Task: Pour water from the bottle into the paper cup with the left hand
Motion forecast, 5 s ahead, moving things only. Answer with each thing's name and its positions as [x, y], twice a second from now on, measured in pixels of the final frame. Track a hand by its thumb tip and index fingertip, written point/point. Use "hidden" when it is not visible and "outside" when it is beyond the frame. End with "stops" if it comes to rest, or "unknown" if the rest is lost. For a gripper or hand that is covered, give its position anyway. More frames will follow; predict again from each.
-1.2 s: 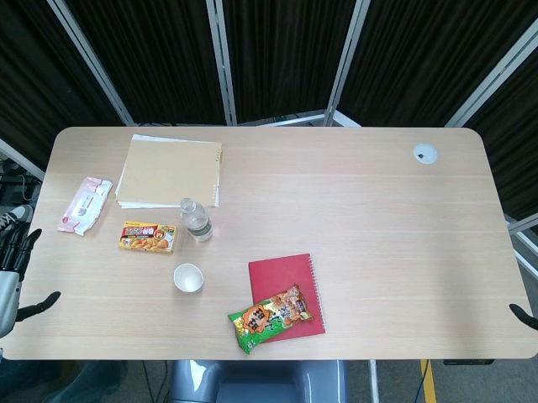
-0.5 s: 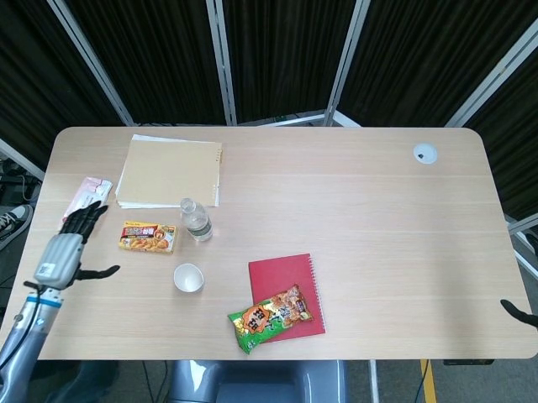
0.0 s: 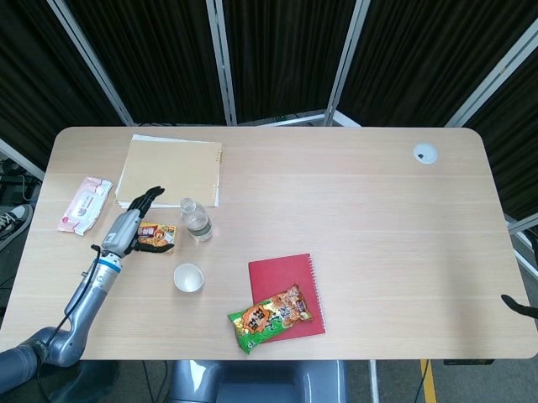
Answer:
clear plastic water bottle: [196, 220] [196, 220] [197, 220] [202, 220] [192, 219] [156, 218] [137, 233] [142, 236] stops
left robot hand: [173, 245]/[163, 190] [199, 238]/[191, 186] [209, 236]/[204, 190] [218, 230]/[217, 202] [207, 226]/[205, 208] [170, 230]/[165, 202] [138, 248]/[143, 218] [136, 250]/[150, 221] [143, 251]/[163, 224] stops

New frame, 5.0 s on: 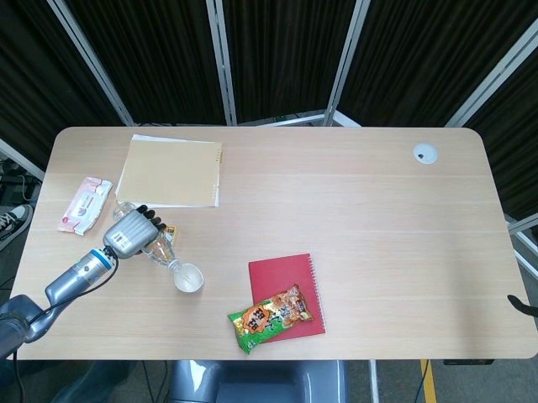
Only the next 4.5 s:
clear plastic water bottle: [146, 235] [145, 235] [151, 237] [179, 220] [211, 225] [223, 233] [225, 238] stops
left robot hand: [144, 251]/[165, 227] [141, 252]/[163, 226] [150, 253]/[166, 227] [195, 229]/[197, 216] [227, 233]/[228, 222] [239, 242]/[240, 225] [240, 252]/[238, 218] [216, 252]/[211, 199] [160, 249]/[152, 190] [84, 276]/[66, 214]

